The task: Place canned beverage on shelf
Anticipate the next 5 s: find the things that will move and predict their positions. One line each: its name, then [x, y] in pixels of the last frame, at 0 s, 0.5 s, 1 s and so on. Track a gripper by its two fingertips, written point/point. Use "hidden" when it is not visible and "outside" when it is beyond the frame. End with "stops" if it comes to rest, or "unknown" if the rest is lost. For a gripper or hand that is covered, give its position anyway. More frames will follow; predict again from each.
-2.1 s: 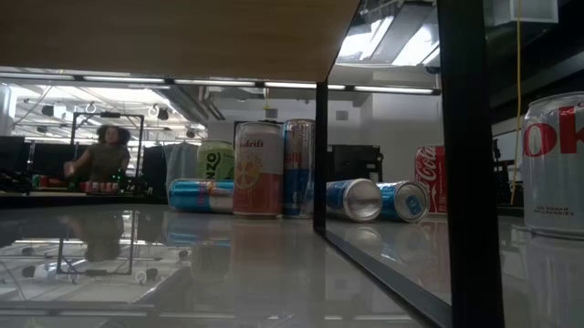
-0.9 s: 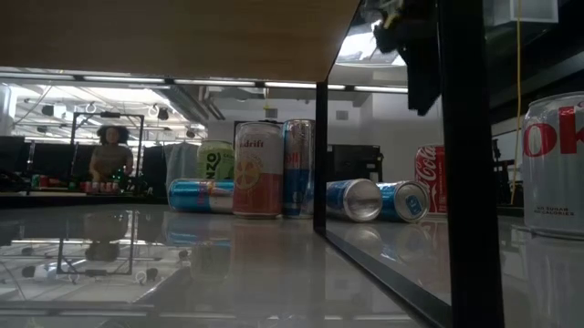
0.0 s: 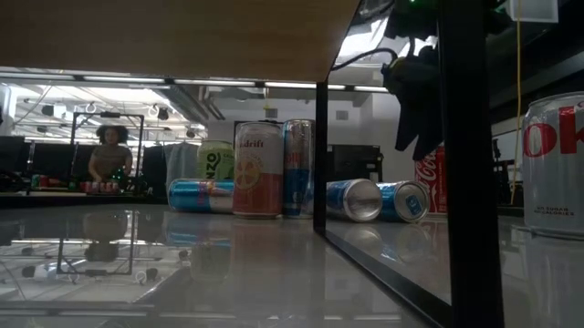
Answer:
light blue Red Bull can: [398, 201] [398, 201] [398, 201] [398, 201] [402, 201] [406, 200] [407, 184] hidden hidden hidden hidden
blue and silver Red Bull can: [345, 200] [345, 200] [345, 200] [345, 200] [344, 200] [344, 200] [337, 200] stops
black robot gripper: [399, 150]/[417, 161] [397, 164]/[417, 171] [396, 178]/[417, 181] [388, 182]/[418, 185] [387, 202]/[423, 200] [395, 215]/[423, 209] [413, 191]/[428, 184] outside outside outside outside

